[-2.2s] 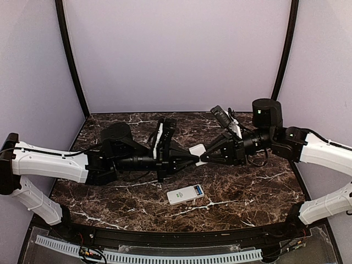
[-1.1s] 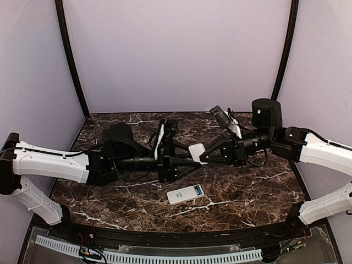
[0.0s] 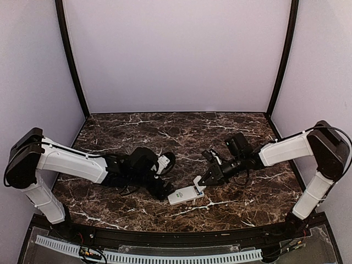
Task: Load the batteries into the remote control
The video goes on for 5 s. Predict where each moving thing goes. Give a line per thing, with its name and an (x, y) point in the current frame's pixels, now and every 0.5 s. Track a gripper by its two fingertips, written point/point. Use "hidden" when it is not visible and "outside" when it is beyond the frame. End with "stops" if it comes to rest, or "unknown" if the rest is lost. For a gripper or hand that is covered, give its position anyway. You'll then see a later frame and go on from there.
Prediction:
white battery cover: (200, 184) (200, 186) (200, 186) (201, 188) (201, 190) stops
robot's left gripper: (160, 175)/(175, 190) (159, 179)/(174, 194) (159, 180)/(175, 195) (160, 180)/(175, 195) (161, 180)/(176, 195) (164, 181)/(177, 198) (165, 184)/(175, 204) (168, 188)/(177, 208) (174, 190)/(180, 208) stops
robot's right gripper: (200, 184)/(200, 184) (200, 186)/(200, 187) (200, 186)/(200, 187) (201, 187)/(202, 188) (202, 187)/(204, 188) (203, 187)/(206, 188) (200, 186)/(210, 187) (201, 187)/(213, 187) (201, 188)/(212, 187) (199, 188)/(207, 188) (198, 187)/(206, 186)

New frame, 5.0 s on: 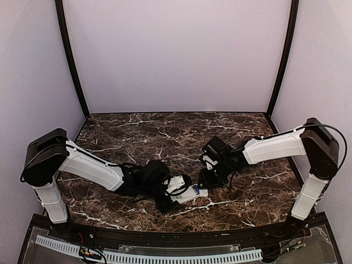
robot's left gripper: (175, 191)/(181, 208) (175, 191)/(181, 208) (175, 191)/(181, 208) (175, 191)/(181, 208) (174, 191)/(180, 208) (175, 191)/(180, 208) (175, 191)/(180, 208) (175, 191)/(180, 208) (171, 191)/(177, 209) (165, 190)/(169, 200) (159, 199)/(163, 206)
robot's right gripper: (198, 187)/(206, 186) (198, 183)/(204, 182) (197, 183)/(206, 182) (200, 181)/(210, 180) (199, 187)/(208, 186) (198, 186)/(204, 185) (194, 185)/(200, 184) (193, 182)/(200, 181) (198, 176)/(198, 176) (197, 178)/(197, 178) (196, 182)/(196, 182)

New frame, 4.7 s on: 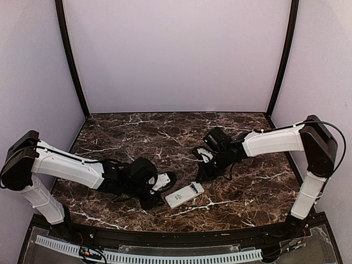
robot's left gripper: (160, 196)/(164, 204) (159, 202)/(163, 209) (159, 202)/(163, 209) (160, 202)/(164, 209) (160, 202)/(164, 209) (161, 201)/(165, 208) (162, 201)/(165, 208) (162, 201)/(166, 208) (152, 165)/(165, 183) (128, 143)/(147, 152) (128, 146)/(146, 156)
robot's right gripper: (197, 181)/(197, 181) (196, 184)/(196, 184) (193, 186)/(193, 186) (193, 187)/(193, 187) (205, 176)/(205, 176) (207, 182)/(207, 182) (202, 186)/(202, 186) (201, 189)/(201, 189) (186, 179)/(194, 159) (177, 211)/(171, 189) (176, 204)/(173, 194)

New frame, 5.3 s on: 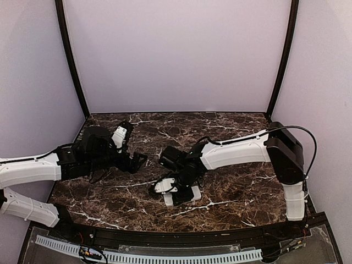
white remote control: (183, 196) (183, 167) (180, 136) (178, 125) (178, 123) (178, 125) (175, 135) (168, 172) (168, 179) stops
white battery cover: (195, 193) (195, 174) (188, 151) (185, 144) (184, 142) (184, 144) hidden hidden hidden hidden hidden
robot's left gripper: (128, 147)/(147, 157) (130, 146)/(148, 156) (154, 140)/(161, 161) (178, 124)/(180, 142) (185, 124)/(186, 139) (185, 125)/(186, 136) (173, 138)/(182, 145) (162, 173)/(170, 182) (161, 175)/(172, 189) (152, 137)/(168, 148) (87, 154)/(106, 148)
robot's right gripper: (176, 204)/(173, 193) (174, 170)/(176, 159) (173, 132)/(175, 123) (172, 121)/(173, 111) (172, 119)/(172, 109) (172, 119)/(172, 110) (192, 102)/(202, 88) (194, 113)/(209, 103) (195, 115)/(211, 105) (229, 111)/(245, 113) (266, 141)/(280, 149)

